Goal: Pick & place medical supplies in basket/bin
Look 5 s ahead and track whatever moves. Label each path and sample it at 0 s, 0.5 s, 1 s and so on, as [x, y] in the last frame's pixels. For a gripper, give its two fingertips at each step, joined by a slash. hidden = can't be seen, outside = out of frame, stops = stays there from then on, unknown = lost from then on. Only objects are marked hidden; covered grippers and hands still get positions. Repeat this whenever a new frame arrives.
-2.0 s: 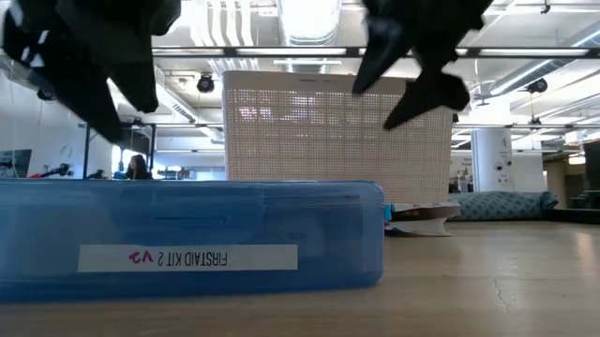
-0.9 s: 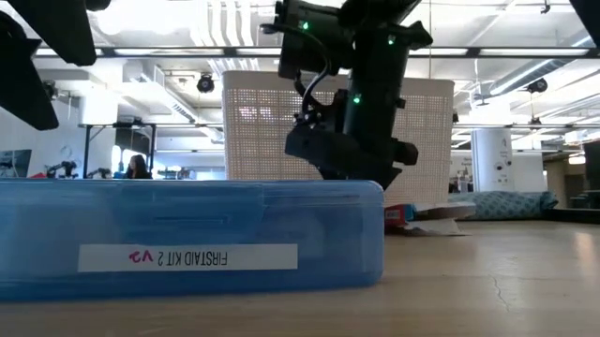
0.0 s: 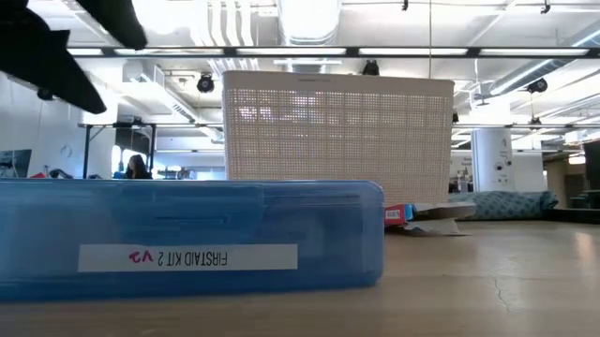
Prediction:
robot's left gripper: [111, 98]/[151, 45] [161, 90]/[206, 37] [247, 71]/[273, 36] [307, 98]/[326, 89] [318, 159]/[336, 169] [328, 169]/[347, 183] [320, 190]/[340, 205] [335, 186]/[360, 189] [329, 171]/[349, 185] [338, 188]/[359, 198] [340, 210]/[363, 220]
robot's right gripper: outside [354, 49]/[365, 59] outside/[383, 23] [413, 1]/[424, 16] [413, 7]/[426, 16] [414, 8]/[427, 17] [416, 10]/[428, 18] [417, 11]/[429, 19] [418, 12]/[430, 20] [419, 17]/[431, 24] [420, 22]/[433, 29]

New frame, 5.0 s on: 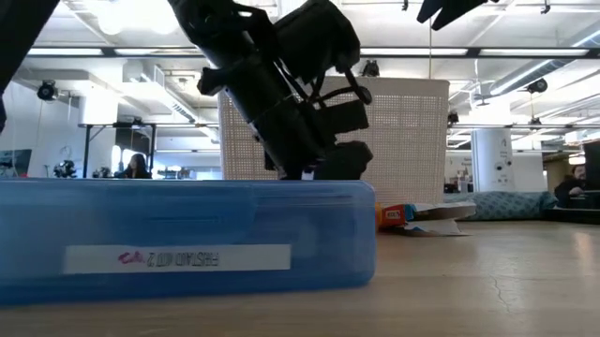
orange pill bottle with white cap: [352, 217] [354, 216] [339, 175] [329, 150] hidden [302, 62] hidden hidden hidden hidden hidden
robot's left gripper: [340, 210]/[363, 220] [342, 212]/[364, 220] [344, 205]/[358, 209] [326, 85]/[342, 71] outside [303, 69]/[319, 53] outside [279, 23]/outside [315, 137]/[352, 119] [374, 192]/[415, 188] [398, 189]/[439, 188]
robot's right gripper: [420, 22]/[433, 29] [420, 23]/[433, 30] [420, 23]/[432, 30] [417, 21]/[430, 28] [415, 19]/[428, 27] [430, 20]/[439, 37] [468, 61]/[478, 82] [447, 152]/[472, 175] [434, 180]/[463, 206] [432, 206]/[462, 230] [421, 206]/[444, 226]

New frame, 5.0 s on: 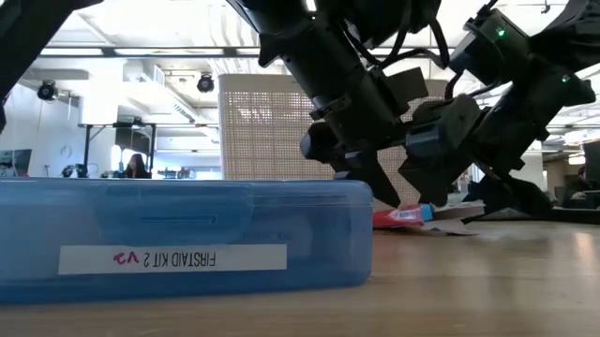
blue first aid kit case: [172, 240] [172, 240] [172, 240] [172, 240] [172, 240] [172, 240] [172, 240] [172, 240] [174, 239] [182, 238] [180, 215]
red and blue cardboard box: [423, 218] [422, 215] [410, 153] [393, 74] hidden hidden hidden hidden hidden hidden hidden
robot's left gripper: [398, 189]/[439, 188] [390, 185]/[431, 184] [307, 167]/[347, 167] [260, 64]/[300, 51] [196, 10]/outside [39, 7]/outside outside [3, 225]/[69, 156] [31, 209]/[89, 140] [92, 205]/[144, 142] [79, 260]/[137, 201]
robot's right gripper: [421, 206]/[444, 226] [430, 214]/[434, 216] [413, 155]/[413, 155] [382, 15]/[382, 15] [390, 47]/[390, 47] [369, 87]/[380, 92] outside/[355, 29] [374, 23]/[401, 70] [315, 139]/[358, 195] [293, 207]/[343, 267] [278, 134]/[318, 203]

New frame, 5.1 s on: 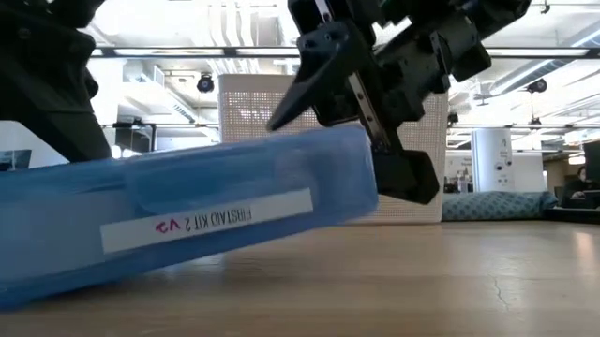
blue first aid kit case: [180, 211] [163, 188] [159, 189] [190, 234] [193, 233] [199, 229] [197, 221] [240, 184] [270, 165] [270, 125] [265, 15]
robot's left gripper: [75, 273]/[131, 220] [101, 284]/[152, 235] [97, 290]/[146, 245] [92, 296]/[142, 251] [85, 298]/[138, 253] [106, 289]/[159, 239] [112, 285]/[164, 236] [126, 275]/[175, 225] [161, 231]/[204, 176] [140, 173]/[184, 100] outside
robot's right gripper: [275, 126]/[315, 197] [286, 96]/[332, 187] [275, 44]/[314, 142] [337, 156]/[371, 203] [325, 199]/[372, 252] [287, 214]/[336, 272] [265, 172]/[313, 235] [243, 113]/[282, 190] [250, 111]/[290, 188] [264, 109]/[281, 146] outside/[281, 7]

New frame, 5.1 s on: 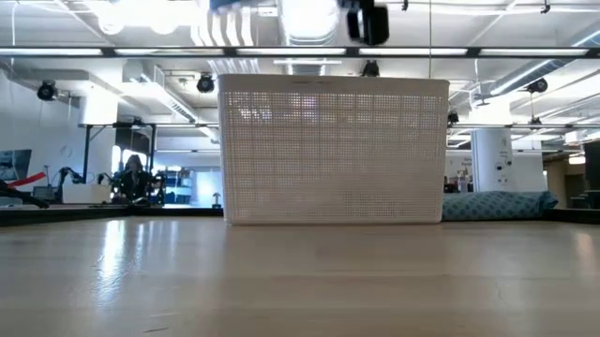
blue first aid kit case: [264, 0] [339, 46] [345, 79] hidden hidden hidden hidden hidden hidden hidden hidden
robot's left gripper: outside outside outside outside outside outside outside outside [154, 18]/outside [142, 8]/outside [144, 24]/outside
robot's right gripper: outside [332, 34]/[340, 52] [331, 57]/[343, 80] [373, 9]/[385, 34] outside/[439, 1] outside outside outside/[499, 16] outside outside/[501, 5] [529, 2]/[488, 48]

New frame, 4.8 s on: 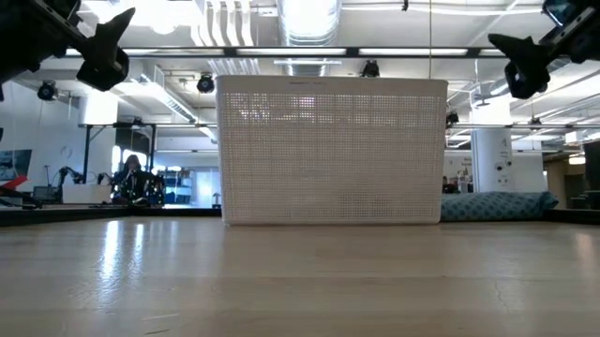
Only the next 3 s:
robot's left gripper: [143, 16]/outside [150, 41]/outside [155, 70]/[120, 30] [157, 98]/[124, 62] [156, 121]/[125, 89] [154, 142]/[123, 113] [151, 156]/[121, 130]
robot's right gripper: outside/[490, 35] [526, 25]/[489, 66] [527, 27]/[489, 68] [514, 37]/[480, 72] [512, 56]/[478, 76] stops

